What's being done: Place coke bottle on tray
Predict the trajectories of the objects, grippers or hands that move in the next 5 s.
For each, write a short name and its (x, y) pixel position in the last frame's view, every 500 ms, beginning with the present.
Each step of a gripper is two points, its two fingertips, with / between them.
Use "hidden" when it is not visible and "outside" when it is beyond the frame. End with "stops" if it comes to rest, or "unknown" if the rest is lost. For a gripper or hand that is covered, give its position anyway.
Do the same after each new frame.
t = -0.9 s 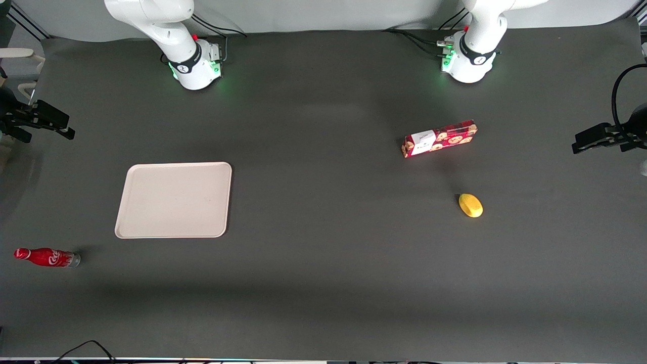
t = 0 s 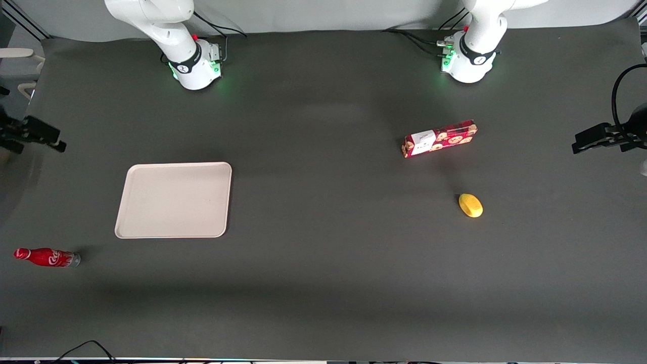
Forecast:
red coke bottle: (50, 258) (50, 258) (50, 258) (50, 258) (50, 258) (50, 258) (50, 258) (41, 258) (25, 237) (16, 194) (49, 187)
gripper: (25, 150)/(64, 148) outside/(33, 201) (3, 244)/(38, 241) (2, 257)/(37, 254) (8, 257)/(41, 254) (16, 258)/(41, 255) (26, 258)/(37, 257) (20, 260)/(31, 259) outside outside (12, 174)/(26, 174)

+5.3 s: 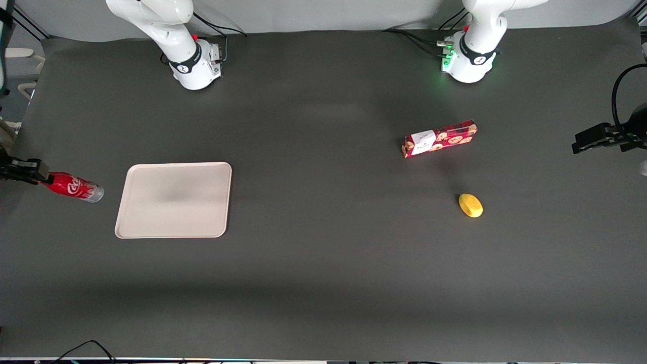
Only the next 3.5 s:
red coke bottle: (73, 186) (98, 193) (113, 195) (120, 197) stops
gripper: (38, 181)/(51, 180) (72, 186)/(83, 186) (90, 189)/(100, 188) (98, 191)/(108, 190) (99, 193)/(111, 192) (86, 194)/(115, 191) (50, 185)/(83, 181) (18, 160)/(58, 155)

